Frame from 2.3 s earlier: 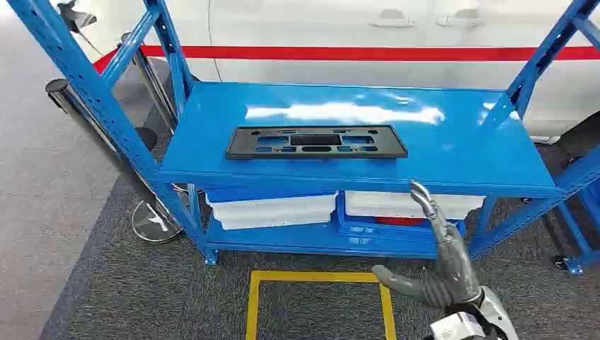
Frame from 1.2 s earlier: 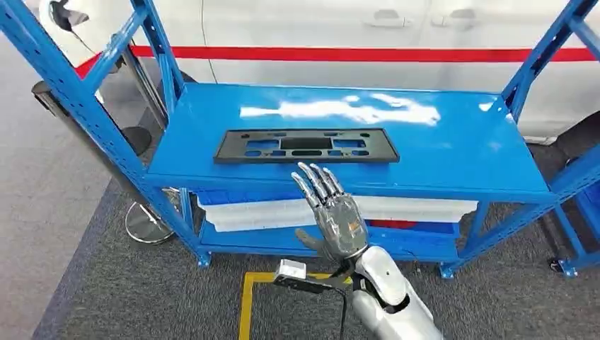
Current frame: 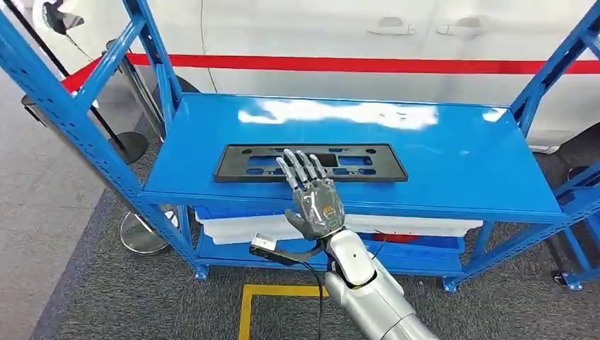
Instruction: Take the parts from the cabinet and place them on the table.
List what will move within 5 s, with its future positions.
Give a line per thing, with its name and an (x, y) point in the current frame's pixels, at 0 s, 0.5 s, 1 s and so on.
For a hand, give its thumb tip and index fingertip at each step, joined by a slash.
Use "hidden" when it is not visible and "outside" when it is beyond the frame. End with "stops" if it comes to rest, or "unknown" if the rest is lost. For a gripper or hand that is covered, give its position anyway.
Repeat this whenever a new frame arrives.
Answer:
black license plate holder: (310, 162) (312, 174) (312, 185) (308, 187) (320, 188) (384, 170) (460, 146) (519, 143) (508, 223) (497, 268) (487, 263)
five-fingered robot hand: (288, 213)/(278, 159) (295, 216)/(285, 162) (301, 218)/(290, 164) (303, 215)/(293, 168) (312, 210)/(304, 184) (371, 200)/(370, 179) (444, 190)/(450, 168) (502, 196)/(512, 174) (505, 264)/(502, 244) (500, 305)/(490, 285) (485, 303)/(473, 280)

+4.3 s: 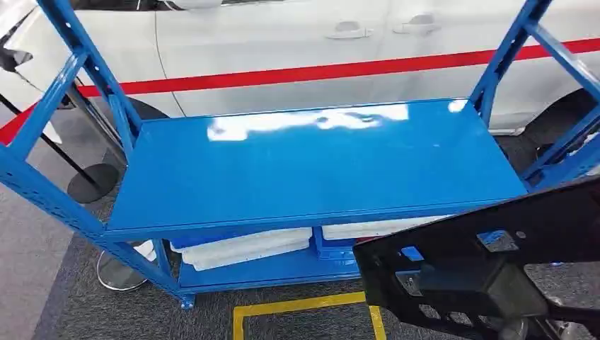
black license plate holder: (502, 271) (491, 265) (480, 259) (473, 259) (472, 258) (478, 246) (492, 223) (487, 211) (459, 194) (401, 171) (328, 147)
five-fingered robot hand: (506, 305)/(497, 286) (491, 304)/(480, 282) (476, 303)/(463, 278) (466, 302)/(454, 277) (466, 303)/(454, 278) (486, 301)/(467, 272) (502, 287)/(505, 260) (503, 271)/(513, 248) (473, 249)/(480, 225) (417, 219)/(417, 194) (351, 184)/(341, 162)

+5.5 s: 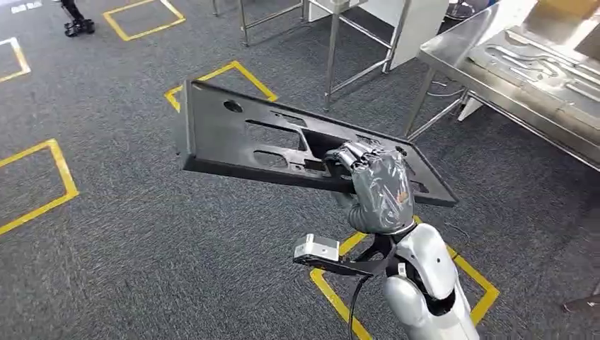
black license plate holder: (314, 146) (315, 156) (346, 157) (380, 167) (395, 169) (400, 154) (410, 141) (424, 129) (429, 129) (444, 125) (463, 117)
five-fingered robot hand: (338, 180)/(325, 156) (335, 185)/(321, 162) (362, 186)/(349, 162) (389, 195)/(381, 169) (402, 193)/(397, 167) (409, 177)/(407, 151) (419, 164)/(422, 141) (430, 153)/(441, 134) (437, 147)/(450, 131) (454, 148)/(467, 131) (473, 141)/(490, 124)

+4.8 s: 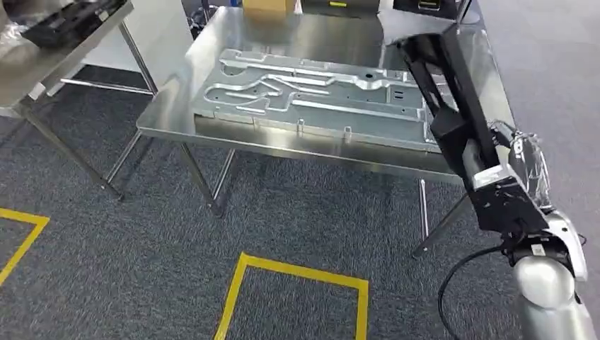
black license plate holder: (458, 122) (471, 109) (473, 109) (469, 111) (466, 116) (445, 119) (414, 145) (387, 172) (381, 180) (384, 179) (399, 176)
five-fingered robot hand: (470, 145)/(486, 130) (477, 134)/(497, 116) (479, 132)/(500, 114) (476, 130)/(496, 111) (476, 135)/(494, 116) (454, 134)/(458, 114) (412, 153)/(409, 128) (370, 172)/(363, 141) (362, 172)/(358, 125) (415, 158)/(405, 105) (462, 231)/(461, 163)

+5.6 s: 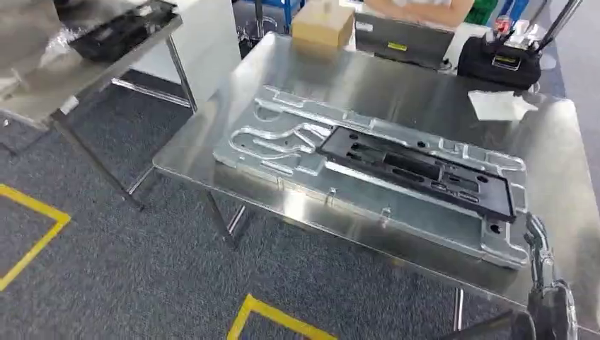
black license plate holder: (416, 173) (463, 166) (513, 167) (562, 168) (588, 180) (594, 175) hidden hidden hidden hidden hidden
five-fingered robot hand: (518, 317)/(528, 233) (480, 295)/(488, 225) (450, 293)/(457, 238) (419, 299)/(431, 261) outside outside outside outside outside outside outside

